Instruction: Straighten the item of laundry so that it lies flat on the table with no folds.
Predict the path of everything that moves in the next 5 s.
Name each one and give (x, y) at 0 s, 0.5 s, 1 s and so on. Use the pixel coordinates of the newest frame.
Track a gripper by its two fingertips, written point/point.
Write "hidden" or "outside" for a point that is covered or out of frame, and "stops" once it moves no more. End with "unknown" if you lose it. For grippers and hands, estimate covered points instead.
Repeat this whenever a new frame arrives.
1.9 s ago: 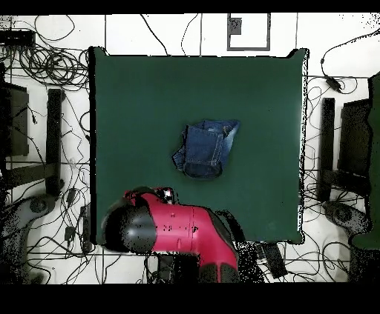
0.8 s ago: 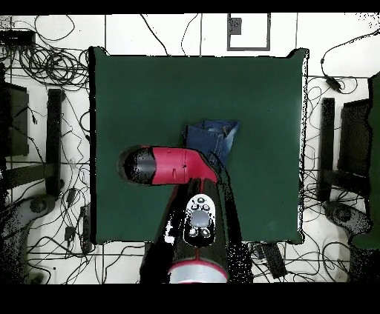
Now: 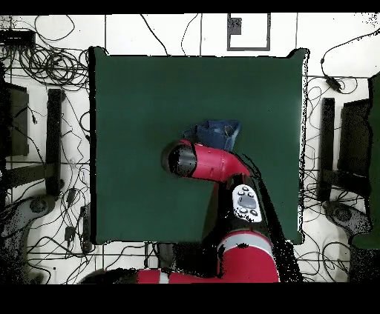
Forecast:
gripper: (185, 145)/(196, 145) (186, 143)/(197, 144) (185, 143)/(197, 144) (183, 139)/(196, 139) (190, 133)/(203, 134) (194, 131)/(207, 132) (204, 133)/(216, 136) (207, 137)/(219, 139) (200, 138)/(212, 140) (199, 143)/(210, 144) (203, 141)/(215, 143)

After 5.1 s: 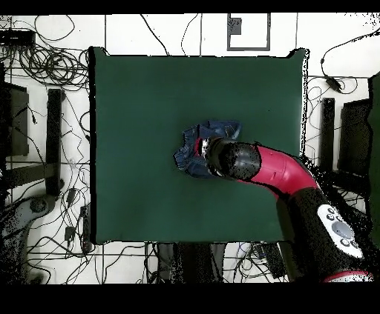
gripper: (202, 142)/(215, 143) (203, 143)/(215, 144) (208, 145)/(221, 147) (212, 154)/(223, 155) (207, 157)/(218, 158) (202, 158)/(213, 158) (203, 155)/(215, 156) (213, 153)/(225, 154) (218, 150)/(230, 151) (215, 149)/(227, 149) (212, 152)/(223, 152)

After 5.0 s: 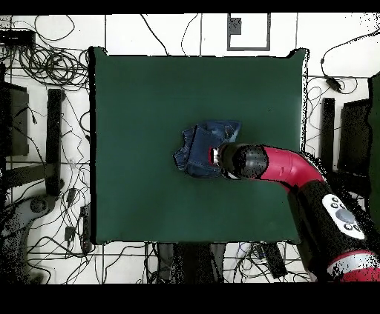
gripper: (212, 152)/(223, 152) (209, 150)/(219, 150) (212, 149)/(216, 149) (214, 149)/(215, 149) (213, 147)/(214, 147) (202, 140)/(204, 140) (181, 134)/(182, 134) (185, 134)/(186, 134) (187, 138)/(188, 138) (185, 136)/(186, 136) (181, 134)/(182, 134)

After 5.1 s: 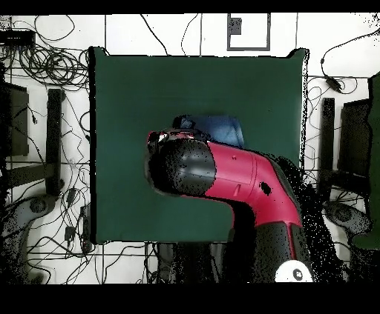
blue denim jeans: (208, 146) (208, 147) (209, 148) (210, 148) (214, 148) (215, 148) (215, 148) (216, 147) (219, 147) (222, 146) (223, 146)
gripper: (180, 135)/(181, 135) (178, 141)/(179, 141) (183, 146)/(184, 146) (215, 147)/(216, 147) (252, 147)/(252, 147) (248, 148)/(249, 149) (245, 147)/(246, 148) (255, 146)/(256, 146) (268, 143)/(268, 144) (272, 140)/(273, 140) (276, 138)/(276, 138)

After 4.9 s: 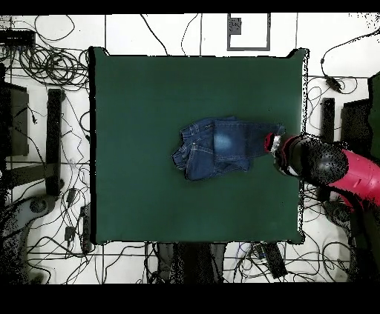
blue denim jeans: (223, 146) (224, 146) (230, 146) (234, 145) (237, 143) (239, 143) (245, 144) (251, 144) stops
gripper: (274, 138)/(275, 138) (279, 138)/(280, 139) (291, 139)/(292, 139) (304, 139)/(305, 139) (308, 137)/(309, 137) (309, 136)/(310, 136) (320, 141)/(321, 142) (333, 141)/(334, 141) (335, 136)/(336, 137) (333, 136)/(334, 136) (333, 130)/(335, 130)

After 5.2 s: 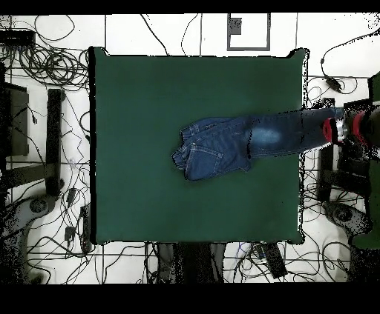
blue denim jeans: (251, 140) (248, 139) (244, 139) (243, 139) (235, 143) stops
gripper: (332, 127)/(334, 127) (329, 118)/(330, 117) (319, 115)/(320, 114) (317, 115)/(321, 114) (312, 117)/(326, 112) (313, 116)/(327, 112) (317, 115)/(332, 110) (312, 111)/(328, 105) (298, 113)/(313, 107) (290, 113)/(305, 107) (291, 112)/(305, 107)

